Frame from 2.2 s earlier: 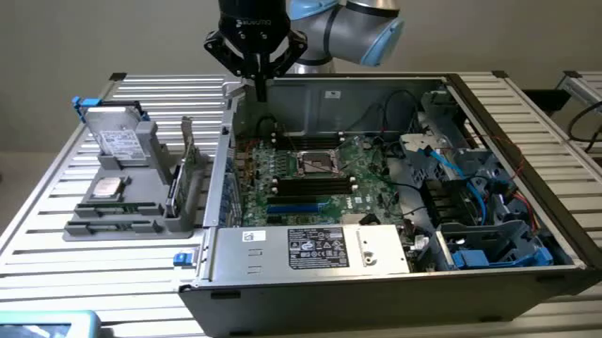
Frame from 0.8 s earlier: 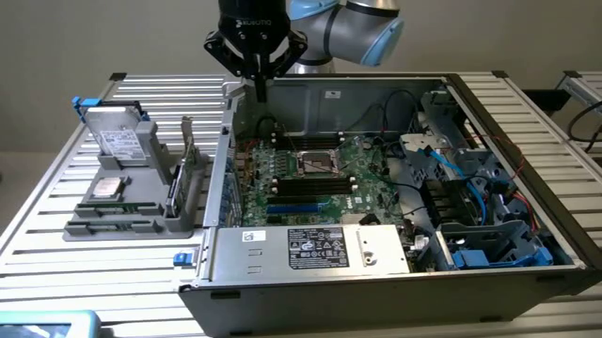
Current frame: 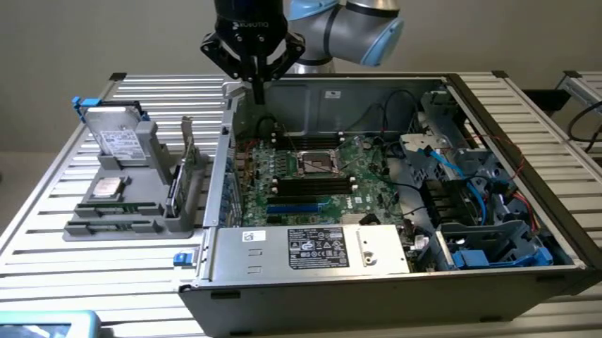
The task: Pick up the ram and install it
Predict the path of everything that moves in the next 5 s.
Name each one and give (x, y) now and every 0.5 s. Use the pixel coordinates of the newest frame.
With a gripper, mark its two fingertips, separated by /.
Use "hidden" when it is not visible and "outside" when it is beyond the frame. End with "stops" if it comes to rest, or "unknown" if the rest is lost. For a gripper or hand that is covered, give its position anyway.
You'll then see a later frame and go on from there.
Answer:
gripper: (260, 101)/(260, 101) (252, 103)/(251, 103) (237, 106)/(236, 106) (224, 109)/(223, 109) (209, 111)/(208, 111) (197, 117)/(197, 117) (188, 125)/(188, 125) (172, 130)/(171, 130) (154, 135)/(154, 135) (137, 138)/(136, 138) (119, 141)/(119, 141)

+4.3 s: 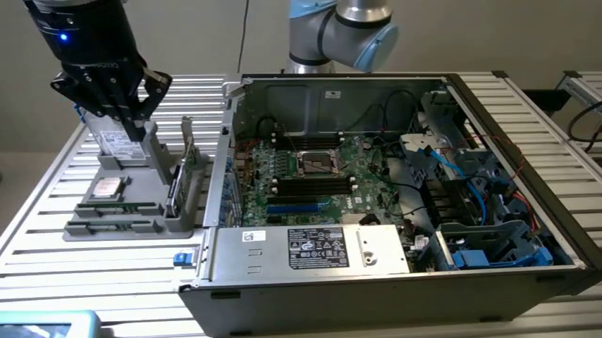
gripper: (144, 137)/(143, 137) (126, 140)/(126, 140) (111, 142)/(110, 142) (103, 143)/(102, 143) (95, 144)/(95, 144) (94, 144)/(94, 144) (94, 145)/(94, 145) stops

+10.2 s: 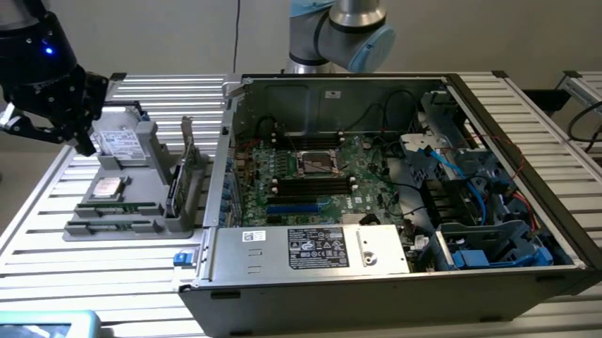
gripper: (87, 153)/(87, 153) (87, 153)/(87, 153) (87, 153)/(87, 154) (87, 154)/(87, 154) (88, 154)/(88, 154) (89, 154)/(89, 155) (90, 155)/(90, 155) (91, 156)/(91, 156) (92, 156)/(91, 156) (94, 152)/(90, 162) (97, 154)/(91, 168)

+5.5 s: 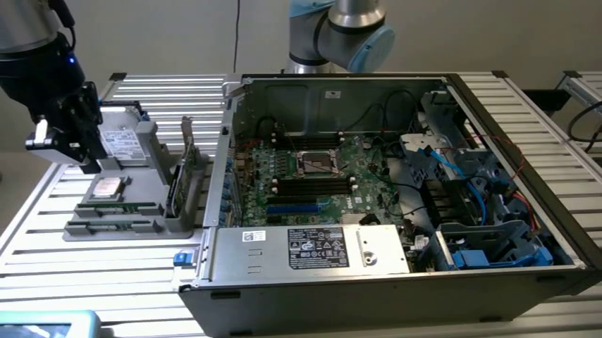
gripper: (99, 159)/(93, 173) (102, 163)/(96, 177) (103, 165)/(97, 179) (103, 167)/(97, 181) (104, 171)/(98, 185) (106, 174)/(100, 188) (109, 178)/(103, 192) (111, 182)/(104, 196) (113, 186)/(107, 200) (114, 192)/(108, 206) (116, 197)/(109, 211)

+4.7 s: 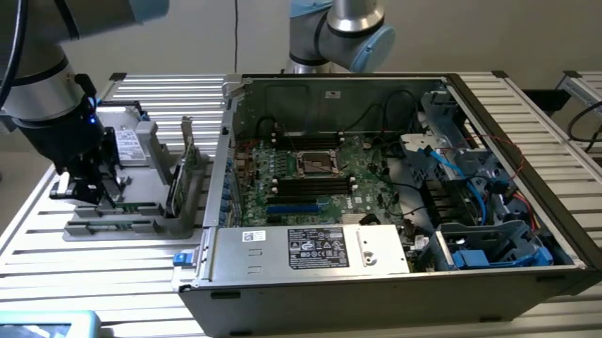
gripper: (115, 195)/(108, 209) (117, 199)/(110, 213) (119, 203)/(112, 217) (120, 206)/(114, 220) (119, 209)/(113, 223) (121, 212)/(115, 226) (122, 215)/(116, 229) (123, 217)/(117, 231) (124, 218)/(118, 232) (123, 222)/(119, 230) (118, 221)/(117, 223)

